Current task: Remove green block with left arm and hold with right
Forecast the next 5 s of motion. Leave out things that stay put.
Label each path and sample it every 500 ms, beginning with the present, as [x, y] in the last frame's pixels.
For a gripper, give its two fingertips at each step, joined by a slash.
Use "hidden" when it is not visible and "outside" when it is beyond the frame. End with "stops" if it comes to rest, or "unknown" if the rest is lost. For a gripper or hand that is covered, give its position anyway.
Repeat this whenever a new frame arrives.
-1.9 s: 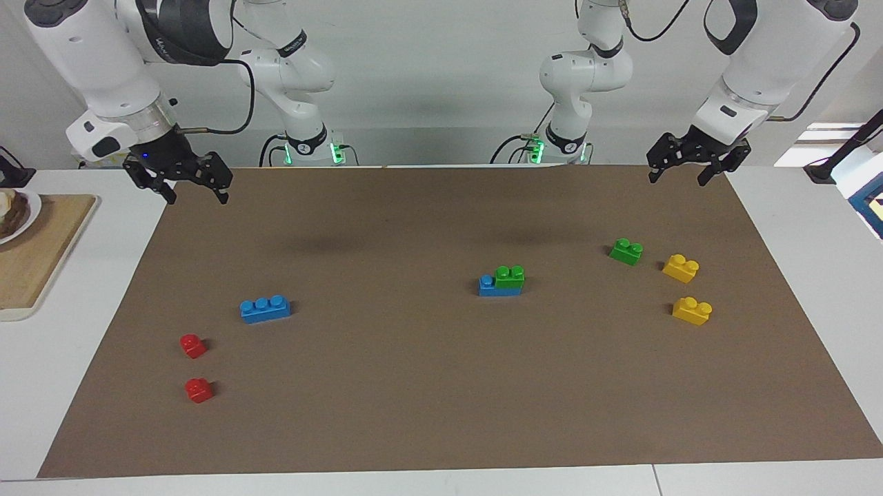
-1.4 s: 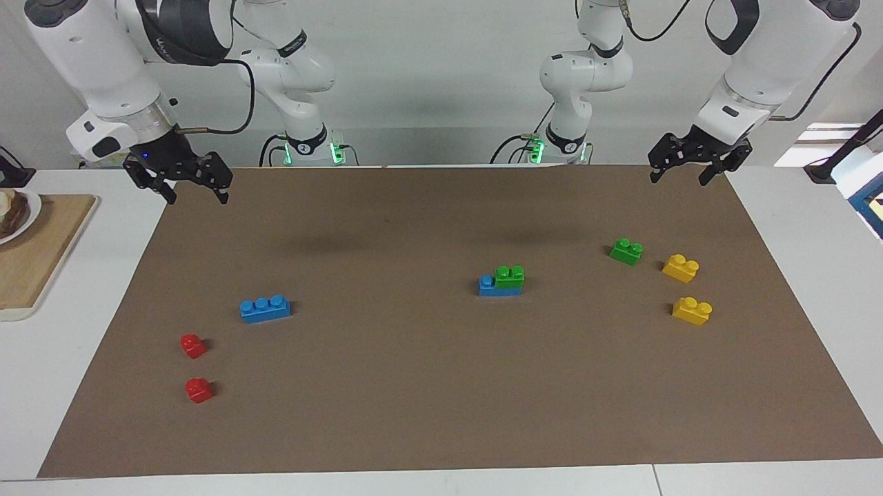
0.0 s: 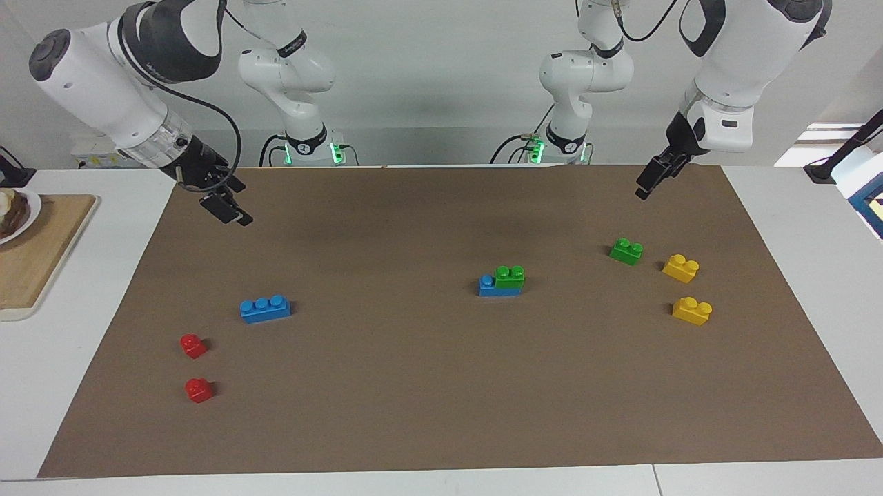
robot's left gripper: [645, 194]/[673, 174] [618, 197]/[637, 170] [596, 196]/[613, 169] [603, 200]/[605, 169] [579, 216]/[578, 184] [551, 205]/[549, 174] [538, 214]/[534, 185] [534, 242]/[527, 212] [537, 265]/[528, 233] [533, 276]/[522, 244] [520, 278]/[510, 246]
robot's right gripper: [241, 191]/[248, 221] [273, 198]/[274, 232] [320, 210]/[320, 246] [370, 227]/[368, 263] [413, 237]/[414, 268] [438, 245]/[438, 276] [461, 254]/[461, 284] [479, 267]/[479, 297] [486, 269]/[487, 298] stops

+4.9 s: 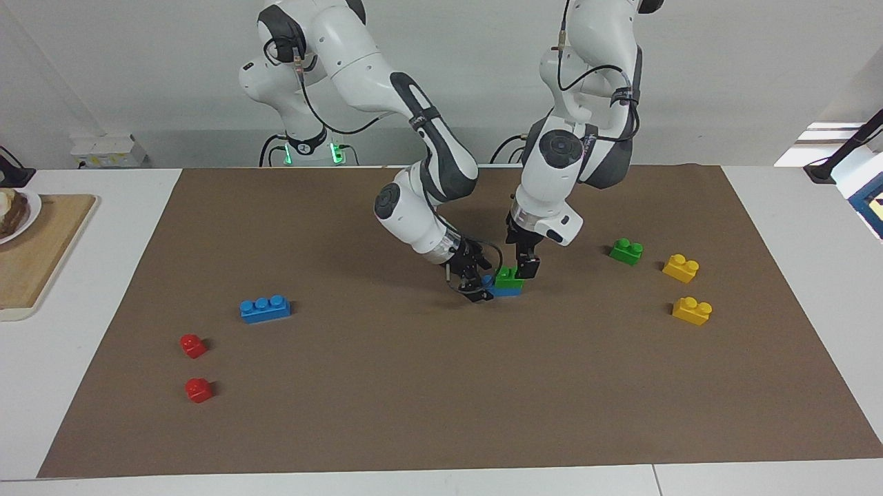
green block: [509, 278] [508, 278] [506, 277] [506, 277] [506, 277] [512, 267] [528, 254] [565, 251] [601, 257] [613, 268] [616, 282]
long blue block: [499, 287] [499, 287] [499, 287] [499, 287] [499, 287] [501, 286] [502, 285] [502, 285] [462, 283] [389, 284] [309, 290]
robot's left gripper: [521, 277]/[511, 245] [518, 281]/[508, 249] [517, 287]/[507, 255] [516, 288]/[506, 256] [515, 286]/[511, 273] [519, 280]/[515, 267] [533, 258]/[531, 245] [571, 261]/[574, 249] [615, 271]/[619, 260] [622, 280]/[627, 270] [621, 296]/[627, 287]
robot's right gripper: [489, 270]/[490, 298] [487, 275]/[488, 298] [488, 283]/[488, 294] [489, 283]/[488, 294] [489, 283]/[489, 294] [491, 282]/[491, 293] [491, 282]/[491, 293] [491, 283]/[491, 294] [445, 279]/[444, 292] [338, 284]/[337, 297] [289, 292]/[288, 306]

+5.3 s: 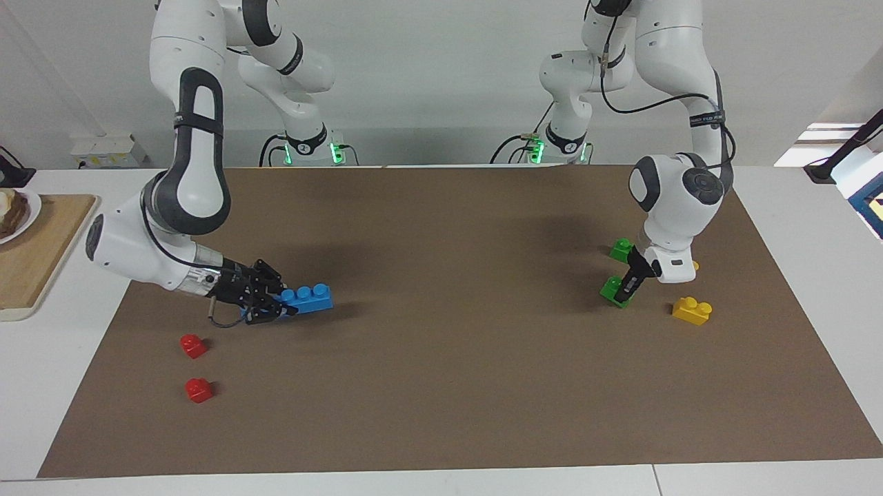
long blue block: [306, 299] [317, 305] [320, 307] stops
robot's left gripper: [621, 301]/[627, 292] [626, 303]/[632, 294] [624, 306]/[637, 289] [631, 294]/[651, 271] [647, 265]/[675, 247] [669, 223]/[710, 216] [666, 187]/[710, 183] [663, 184]/[707, 181] stops
robot's right gripper: [301, 300]/[301, 313] [306, 304]/[306, 317] [307, 306]/[307, 319] [315, 307]/[315, 319] [312, 301]/[312, 325] [300, 278]/[301, 311] [264, 247]/[277, 275] [227, 201]/[259, 215] [200, 166]/[247, 165] [187, 170]/[236, 169] [190, 172]/[239, 172]

